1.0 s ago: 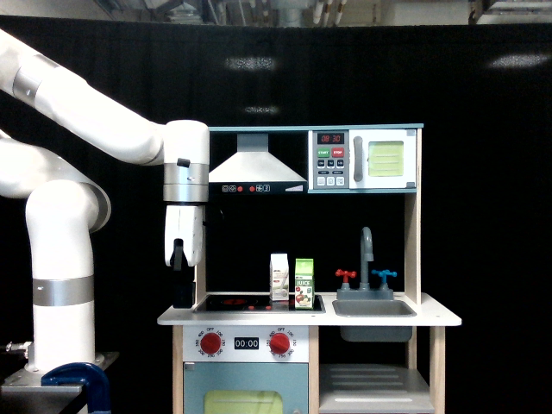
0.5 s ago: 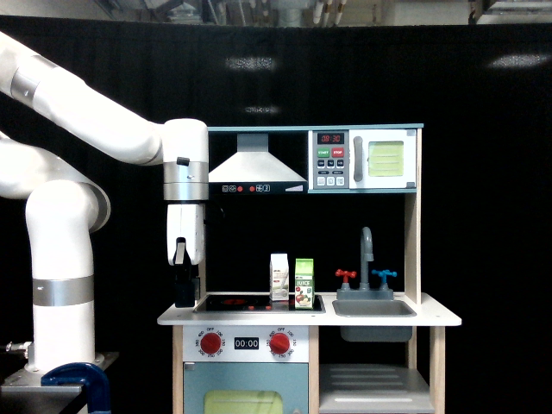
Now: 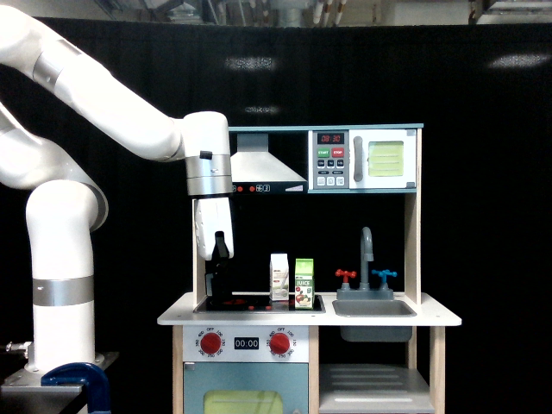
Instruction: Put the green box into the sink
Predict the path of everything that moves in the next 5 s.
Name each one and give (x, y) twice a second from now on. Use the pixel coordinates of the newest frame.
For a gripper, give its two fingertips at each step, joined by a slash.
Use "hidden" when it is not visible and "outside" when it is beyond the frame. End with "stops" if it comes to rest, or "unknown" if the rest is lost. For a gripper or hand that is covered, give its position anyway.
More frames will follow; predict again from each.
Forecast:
green juice carton: (304, 284) (304, 284) (304, 284) (304, 284) (304, 284) (304, 284) (304, 284) (304, 284) (304, 284) (304, 284) (341, 278)
gripper: (213, 287)/(225, 295) (234, 268)/(267, 275) (258, 259)/(298, 265) (270, 261)/(313, 266) (275, 261)/(318, 267) (278, 265)/(320, 272) (282, 266)/(323, 273) (284, 270)/(324, 276) (300, 277)/(308, 278) (307, 277)/(307, 277) (342, 273)/(342, 273)

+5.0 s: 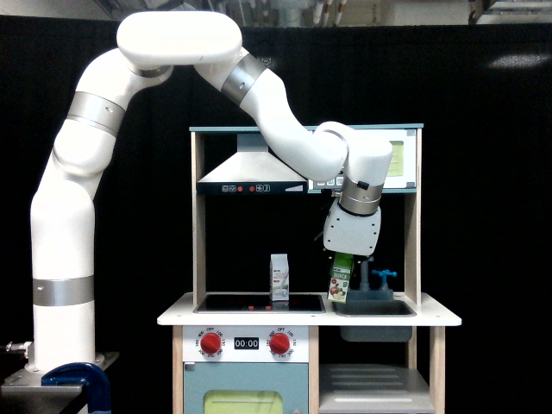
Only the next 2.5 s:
green juice carton: (341, 278) (374, 276) (368, 308) (367, 320) stops
gripper: (342, 273)/(342, 273) (371, 273)/(371, 273) (357, 268)/(389, 273) (329, 257)/(370, 264) (295, 252)/(339, 259) (285, 250)/(328, 257)

